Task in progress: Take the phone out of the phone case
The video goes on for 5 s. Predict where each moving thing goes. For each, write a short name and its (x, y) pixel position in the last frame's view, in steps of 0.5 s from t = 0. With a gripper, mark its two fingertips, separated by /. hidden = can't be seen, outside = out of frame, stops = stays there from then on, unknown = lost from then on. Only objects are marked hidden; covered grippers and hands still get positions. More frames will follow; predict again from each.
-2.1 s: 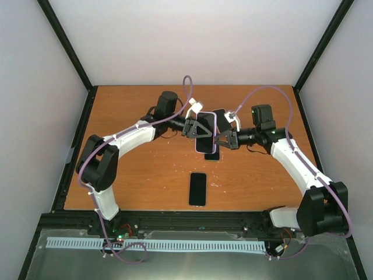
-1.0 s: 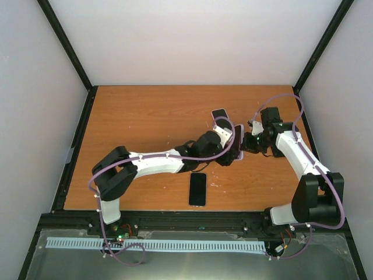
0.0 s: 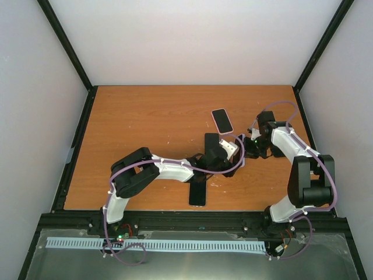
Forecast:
lavender phone case: (239, 150) (240, 150) (241, 149) (241, 148) (241, 146) (253, 141) (256, 142) stops
purple-edged phone: (238, 150) (238, 150) (238, 150) (238, 150) (235, 148) (216, 123) (194, 124) (184, 132) (180, 139) (185, 142) (189, 145)
robot's left gripper: (230, 156)/(241, 164) (230, 156)/(240, 163) (230, 152)/(239, 159) (233, 153)/(234, 154) (233, 145)/(234, 146) (210, 130)/(212, 130) (190, 131)/(191, 131) (176, 143)/(178, 143) (175, 147)/(177, 147) (182, 152)/(183, 152) (185, 156)/(193, 160)
robot's right gripper: (242, 156)/(243, 156) (242, 155)/(243, 155) (241, 154)/(242, 154) (241, 153)/(242, 153) (243, 146)/(244, 146) (257, 147)/(258, 147) (262, 147)/(263, 147) (264, 148)/(264, 148) (267, 146)/(271, 146) (259, 143)/(264, 144) (257, 141)/(261, 142)

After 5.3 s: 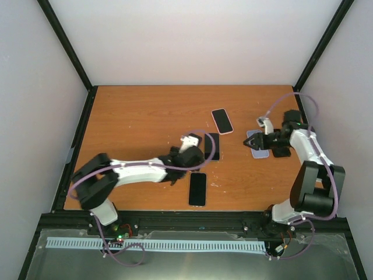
purple-edged phone: (192, 148) (186, 147) (181, 144) (178, 143) stops
bare black phone: (212, 146) (206, 145) (199, 143) (196, 142) stops
pink phone case: (222, 121) (222, 121) (222, 121) (222, 122) (222, 122) (222, 122) (221, 122) (221, 123) (227, 143) stops
silver-edged phone: (222, 121) (222, 121) (222, 121) (222, 122) (222, 122) (222, 122) (221, 122) (221, 123) (227, 143) stops
robot's left gripper: (179, 149)/(198, 155) (164, 155)/(182, 155) (159, 152)/(177, 150) (160, 154)/(178, 152) (163, 155)/(181, 153) (167, 157)/(184, 156) (169, 158)/(185, 156) (170, 158)/(186, 157) (177, 154)/(192, 153) (207, 142)/(216, 140) (222, 135)/(228, 133)
robot's right gripper: (244, 143)/(250, 143) (218, 154)/(227, 153) (196, 153)/(204, 150) (212, 127)/(229, 119) (212, 128)/(228, 121) (212, 127)/(229, 121) (214, 128)/(230, 121) (215, 128)/(228, 123) (221, 148)/(234, 143) stops

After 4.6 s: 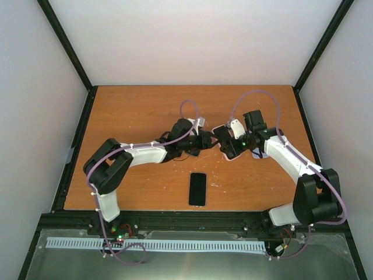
pink phone case: (226, 142) (228, 141) (229, 139) (224, 139) (209, 141) (204, 155) (205, 156) (207, 157) (208, 159) (206, 153) (204, 145)
silver-edged phone: (226, 142) (228, 141) (229, 139) (224, 139) (209, 141) (204, 155) (205, 156) (207, 157) (208, 159) (206, 153) (204, 145)
robot's left gripper: (213, 142)/(221, 140) (224, 133)/(228, 132) (226, 134)/(229, 132) (225, 132)/(226, 132) (207, 133)/(208, 134) (205, 148)/(205, 150) (206, 148)/(206, 149) (208, 148)/(208, 149) (210, 151)/(210, 151) (208, 147)/(207, 148) (207, 139)/(207, 139)
robot's right gripper: (221, 149)/(234, 143) (221, 148)/(233, 141) (223, 146)/(236, 140) (222, 146)/(235, 138) (218, 150)/(230, 136) (222, 174)/(222, 160) (216, 182)/(215, 169) (216, 179)/(215, 172) (216, 181)/(215, 176) (211, 175)/(211, 171) (211, 162)/(212, 159)

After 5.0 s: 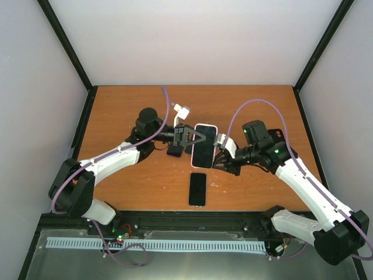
pink phone case: (204, 146) (205, 141) (205, 138) (208, 134) (218, 132) (233, 139) (239, 146) stops
silver-edged phone: (204, 146) (205, 141) (205, 138) (208, 134) (218, 132) (233, 139) (238, 146) stops
robot's left gripper: (207, 139)/(207, 140) (207, 134)/(207, 135) (207, 132)/(207, 133) (207, 129)/(207, 130) (208, 136)/(211, 138) (210, 139)/(220, 144) (225, 154)/(236, 162) (233, 156)/(241, 163) (237, 155)/(243, 160) (236, 154)/(241, 159) (234, 153)/(236, 156)
robot's right gripper: (210, 164)/(212, 161) (210, 152)/(212, 149) (209, 146)/(211, 142) (209, 141)/(210, 139) (226, 136)/(226, 135) (238, 146)/(238, 146) (242, 153)/(243, 153) (243, 156)/(244, 156) (243, 156)/(244, 156) (242, 155)/(243, 156) (240, 153)/(241, 153)

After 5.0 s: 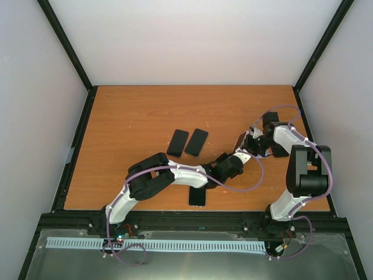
purple-edged phone: (178, 143) (178, 143) (178, 143) (178, 143) (178, 143) (178, 143) (178, 143) (175, 143) (164, 141) stops
bare black phone: (196, 142) (196, 142) (196, 142) (196, 142) (196, 142) (196, 142) (196, 142) (191, 141) (180, 138) stops
pink phone case: (241, 148) (241, 148) (238, 148) (245, 138) (260, 137) (259, 138) (254, 137) (251, 139) (248, 141) (244, 142) (241, 143)
silver-edged phone: (238, 148) (237, 149) (231, 148) (222, 138) (223, 149) (221, 148) (212, 145) (204, 143) (194, 142) stops
robot's left gripper: (234, 153)/(236, 156) (234, 152)/(235, 153) (224, 149)/(225, 150) (215, 141)/(217, 142) (217, 154)/(218, 155) (220, 154)/(221, 155) (211, 155)/(212, 156) (202, 153)/(203, 153) (194, 153)/(198, 156) (194, 153)/(204, 158) (195, 154)/(209, 161)
robot's right gripper: (240, 153)/(241, 153) (240, 152)/(240, 152) (239, 154)/(240, 154) (249, 144)/(249, 144) (262, 144)/(263, 144) (261, 145)/(262, 145) (256, 144)/(257, 144) (254, 146)/(255, 146) (251, 149)/(251, 149) (245, 147)/(246, 148) (243, 146)/(249, 148)

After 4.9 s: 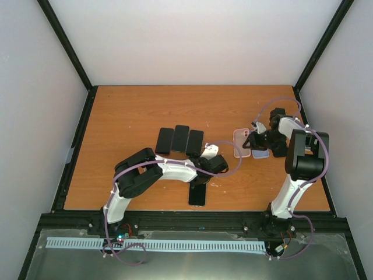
black phone in clear case: (197, 189) (197, 189) (197, 189) (196, 190) (196, 190) (203, 176) (212, 161) (220, 145) (225, 137) (224, 139) (222, 142)
robot's left gripper: (195, 154)/(209, 161) (190, 155)/(208, 162) (187, 172)/(208, 176) (189, 180)/(209, 184) (189, 180)/(206, 184) (196, 154)/(213, 156) (210, 132)/(227, 132) (215, 128)/(233, 127) (215, 128)/(232, 127) (204, 122)/(226, 124) (200, 135)/(209, 142)
robot's right gripper: (243, 147)/(249, 148) (243, 143)/(251, 145) (244, 141)/(256, 139) (245, 140)/(257, 138) (245, 140)/(257, 138) (244, 140)/(256, 138) (234, 148)/(241, 145) (228, 150)/(231, 148) (228, 149)/(229, 148) (228, 150)/(229, 149) (226, 155)/(226, 154)

